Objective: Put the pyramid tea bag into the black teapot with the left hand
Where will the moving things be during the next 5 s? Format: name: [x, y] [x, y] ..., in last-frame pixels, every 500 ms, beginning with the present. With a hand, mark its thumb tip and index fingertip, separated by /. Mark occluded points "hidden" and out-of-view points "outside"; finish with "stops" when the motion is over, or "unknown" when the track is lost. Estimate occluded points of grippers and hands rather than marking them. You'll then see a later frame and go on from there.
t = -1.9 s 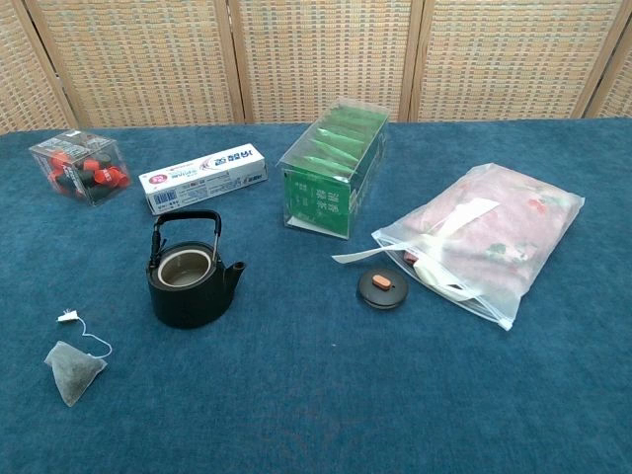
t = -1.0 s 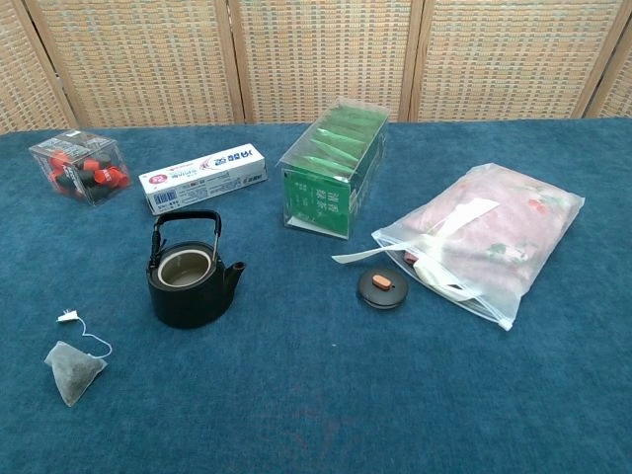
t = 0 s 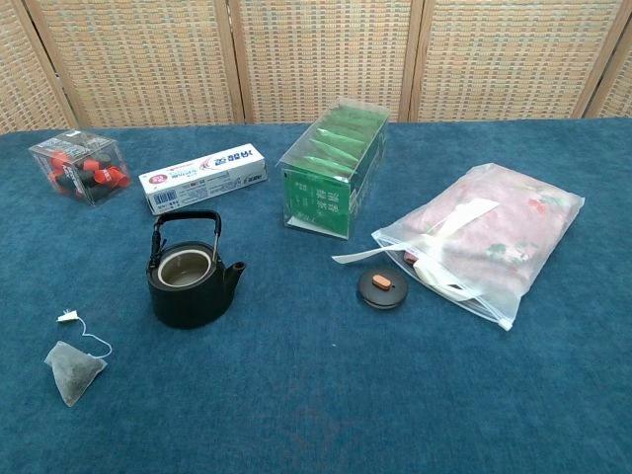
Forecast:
left robot hand: outside [0, 294]/[5, 278] [14, 301]/[23, 286] [41, 313]/[49, 299] [52, 323]/[61, 309] [57, 328]/[66, 314] [62, 329]/[69, 316] [66, 327]/[71, 319] [70, 326]/[69, 322] [67, 300]/[64, 297] [67, 220]/[63, 215]

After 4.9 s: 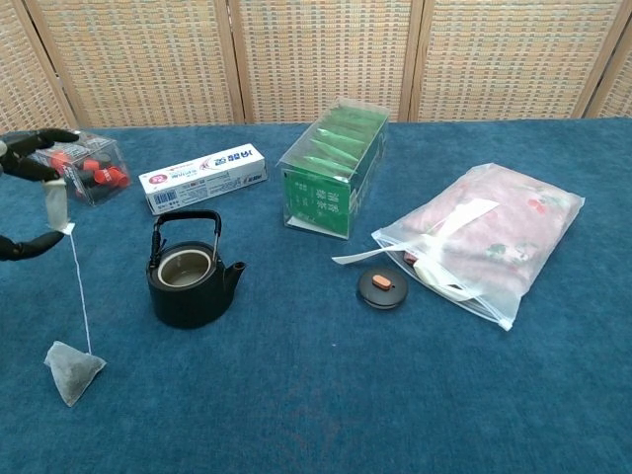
pyramid tea bag: [74, 370] [105, 321] [155, 255] [181, 243] [175, 268] stops
left robot hand: [62, 234]/[59, 228] [84, 166]/[80, 161] [109, 122]/[104, 118] [122, 136]/[117, 132] [112, 179]/[107, 175] [80, 243]/[77, 239] [50, 295]/[57, 281] [32, 287]/[75, 237] [38, 269]/[99, 231] [69, 274]/[141, 246] [99, 290]/[164, 265]

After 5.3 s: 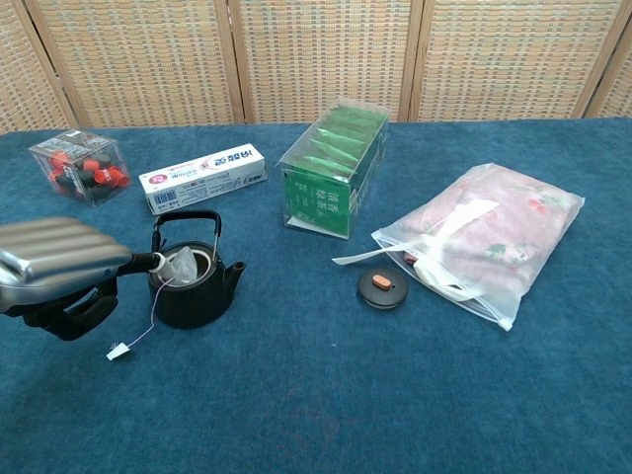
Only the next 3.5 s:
left robot hand: [113, 300]/[174, 276] [124, 292]/[181, 268] [113, 277]/[175, 253] [121, 296]/[179, 272] [112, 285]/[172, 259] [76, 242]/[135, 208] [0, 207]/[39, 149] outside

